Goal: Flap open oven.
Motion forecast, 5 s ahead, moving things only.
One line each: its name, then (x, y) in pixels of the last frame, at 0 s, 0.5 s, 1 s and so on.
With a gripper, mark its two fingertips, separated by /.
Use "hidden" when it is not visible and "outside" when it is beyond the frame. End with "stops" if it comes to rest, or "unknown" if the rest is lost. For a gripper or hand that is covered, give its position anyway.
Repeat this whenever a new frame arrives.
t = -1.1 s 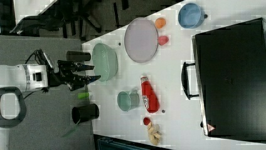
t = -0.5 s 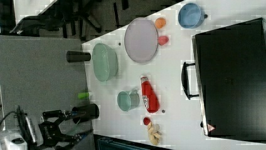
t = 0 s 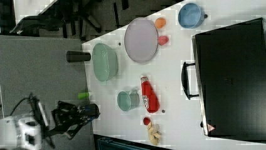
oven door with black handle: (197, 80) (197, 80) (197, 80) (197, 80) (196, 80) (195, 80) (194, 80) (192, 79) (190, 79) stops
robot gripper: (95, 109)/(100, 114) (127, 99)/(131, 102) (159, 89)/(163, 91) (178, 82)/(182, 84) (184, 82)/(188, 82) (187, 83)/(191, 83) (188, 83)/(192, 83) (184, 83)/(188, 83) (181, 84)/(183, 84) (171, 82)/(173, 81) (146, 79)/(148, 78)

